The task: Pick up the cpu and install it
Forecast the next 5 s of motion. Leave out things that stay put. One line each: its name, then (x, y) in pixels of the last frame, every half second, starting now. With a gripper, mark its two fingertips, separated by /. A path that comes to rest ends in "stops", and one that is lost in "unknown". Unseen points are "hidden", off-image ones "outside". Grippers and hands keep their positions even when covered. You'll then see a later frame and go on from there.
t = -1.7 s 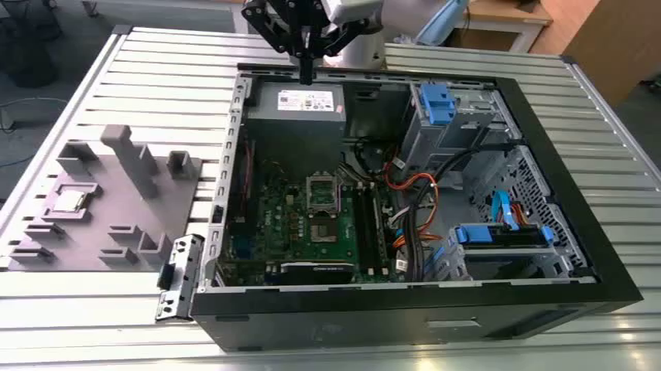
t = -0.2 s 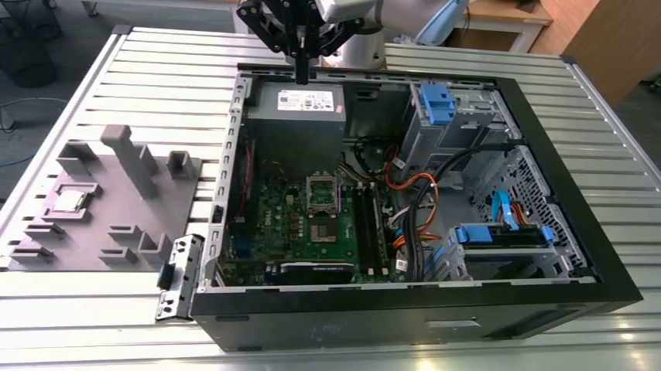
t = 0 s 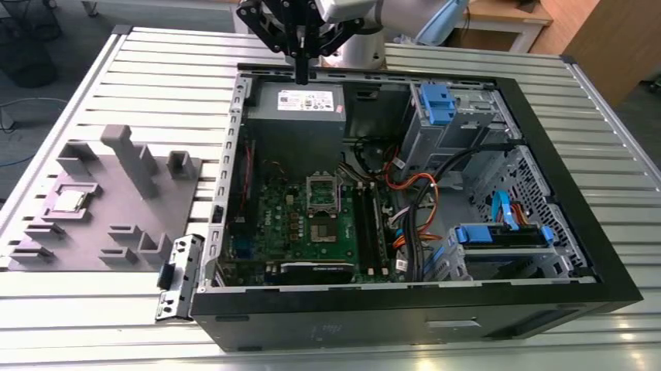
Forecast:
gripper: (304, 86)/(304, 86) (304, 86)/(304, 86) (302, 86)/(302, 85) (298, 85)/(297, 85) (292, 85)/(291, 85) (286, 85)/(285, 85) (284, 85)/(284, 85) (284, 85)/(283, 85) (281, 85)/(281, 85) (277, 85)/(276, 85) (274, 85)/(273, 85)

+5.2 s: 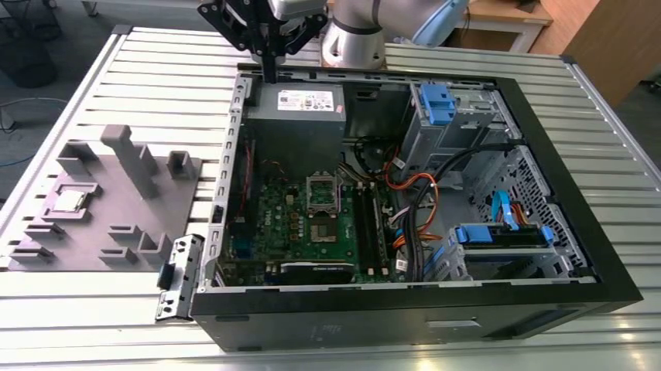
gripper: (274, 85)/(273, 85) (272, 85)/(272, 85) (270, 85)/(270, 85) (268, 85)/(267, 85) (267, 85)/(267, 85) (266, 85)/(266, 85) (263, 85)/(263, 85) (259, 85)/(258, 85) (252, 84)/(252, 84) (246, 84)/(245, 84) (239, 84)/(238, 84)

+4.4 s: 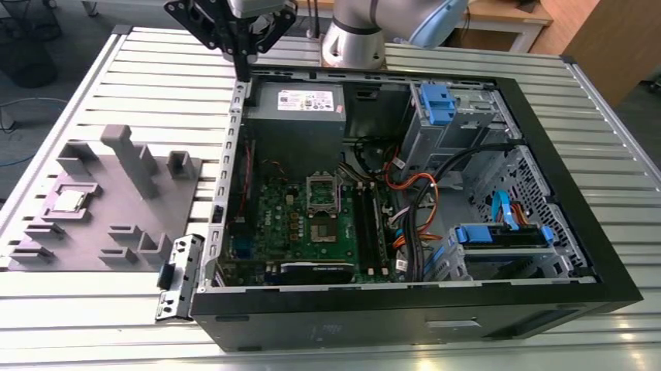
gripper: (247, 84)/(247, 84) (240, 84)/(240, 84) (237, 84)/(237, 84) (236, 84)/(235, 84) (233, 84)/(233, 84) (231, 84)/(230, 84) (229, 84)/(228, 84) (227, 84)/(226, 84) (226, 84)/(226, 84) (223, 85)/(223, 85) (215, 86)/(214, 86)

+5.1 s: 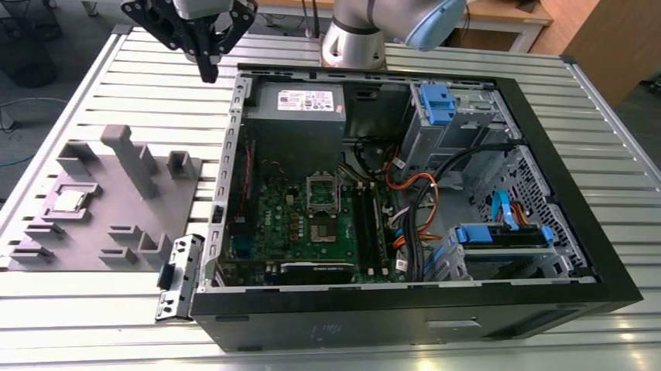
gripper: (213, 86)/(213, 86) (202, 87)/(201, 87) (191, 89)/(191, 89) (181, 90)/(181, 90) (173, 91)/(172, 91) (164, 93)/(163, 93) (154, 94)/(153, 94) (143, 96)/(142, 96) (137, 96)/(137, 96) stops

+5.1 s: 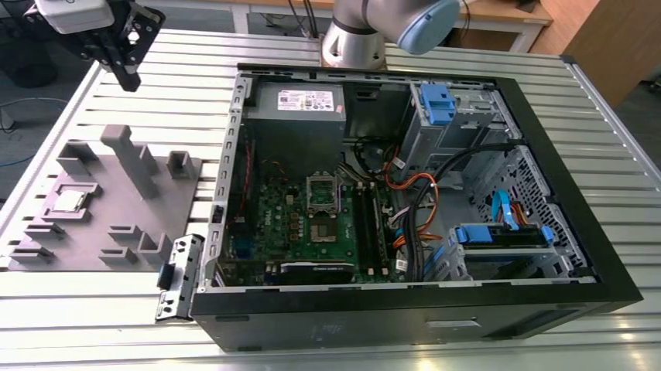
gripper: (136, 96)/(136, 96) (132, 96)/(131, 96) (126, 96)/(125, 96) (117, 97)/(116, 97) (110, 99)/(109, 99) (104, 103)/(103, 103) (96, 109)/(96, 109) (87, 115)/(87, 115) (78, 121)/(77, 121) (71, 128)/(70, 128) (68, 133)/(68, 133)

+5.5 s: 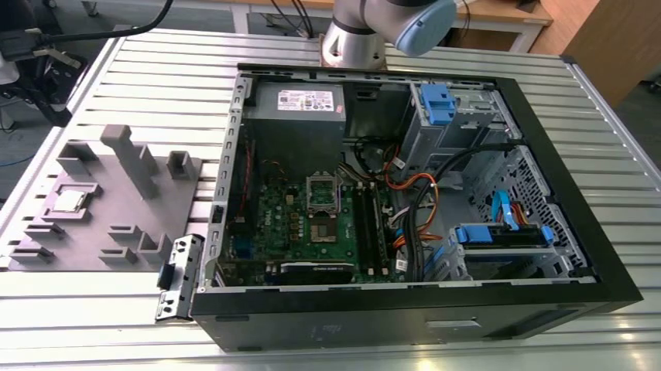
gripper: (68, 133)/(68, 133) (66, 135)/(66, 135) (63, 141)/(62, 141) (60, 150)/(59, 149) (56, 157)/(56, 157) (55, 158)/(55, 158) (56, 160)/(55, 160) (56, 161)/(56, 161) (55, 161)/(55, 161) stops

